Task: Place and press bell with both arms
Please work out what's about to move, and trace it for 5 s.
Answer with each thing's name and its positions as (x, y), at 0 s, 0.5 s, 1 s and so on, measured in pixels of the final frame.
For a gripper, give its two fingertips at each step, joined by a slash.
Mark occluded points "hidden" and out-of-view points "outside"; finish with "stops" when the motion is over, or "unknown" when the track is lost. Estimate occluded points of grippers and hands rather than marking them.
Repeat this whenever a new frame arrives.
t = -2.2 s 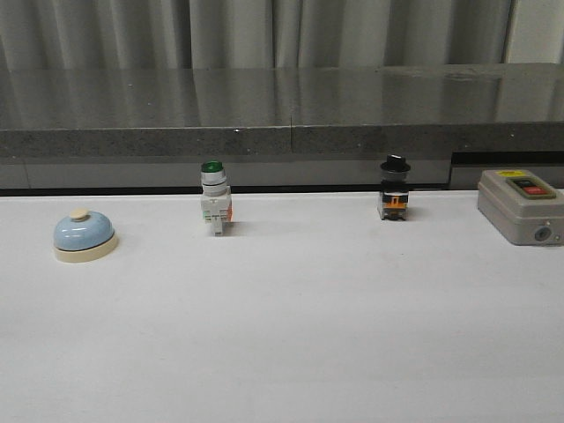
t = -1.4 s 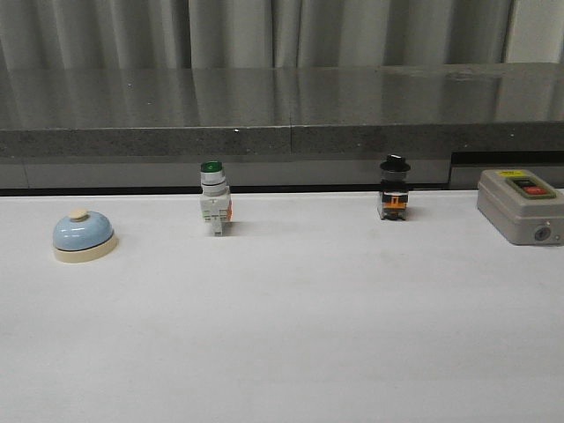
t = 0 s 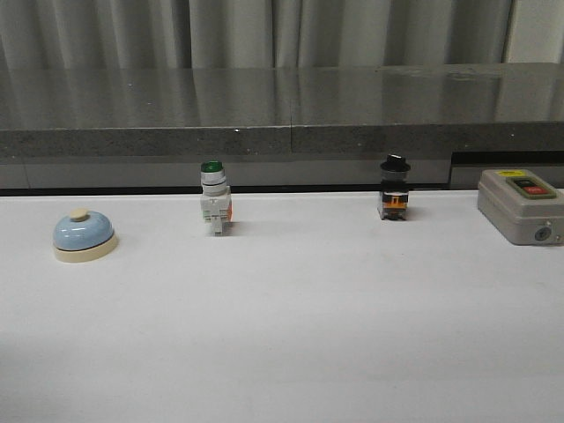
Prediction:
blue bell with cream base: (85, 236) (85, 236) (85, 236) (85, 236) (85, 236) (91, 207) (98, 170) (229, 215) (281, 256) (300, 284) (300, 284)
robot's left gripper: outside outside outside/(61, 147) (49, 207)/(106, 208) (60, 243)/(116, 244) (62, 253)/(103, 254) (47, 177)/(92, 179) (207, 217)/(248, 228) (279, 273)/(320, 291) (276, 275)/(329, 296) (278, 226)/(333, 243)

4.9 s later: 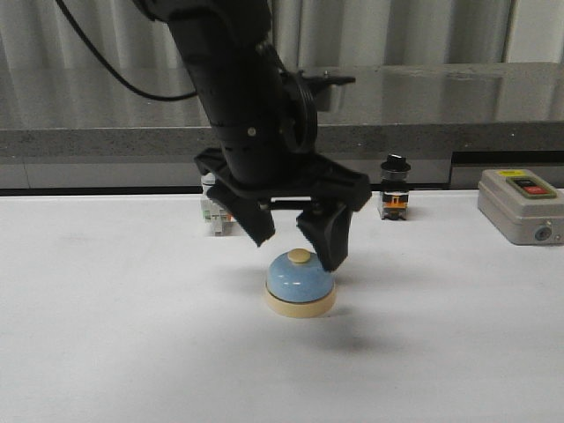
robot's left gripper: (277, 251)/(332, 271) (174, 141)/(228, 146) outside outside outside outside outside outside outside stops

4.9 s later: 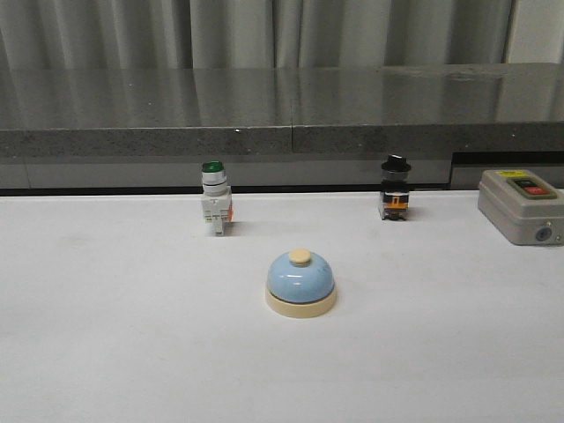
robot's right gripper: outside outside outside outside (456, 158)/(456, 158) (335, 199)/(335, 199) (296, 231)/(296, 231) (293, 248)/(293, 248) (333, 119)/(333, 119) outside outside

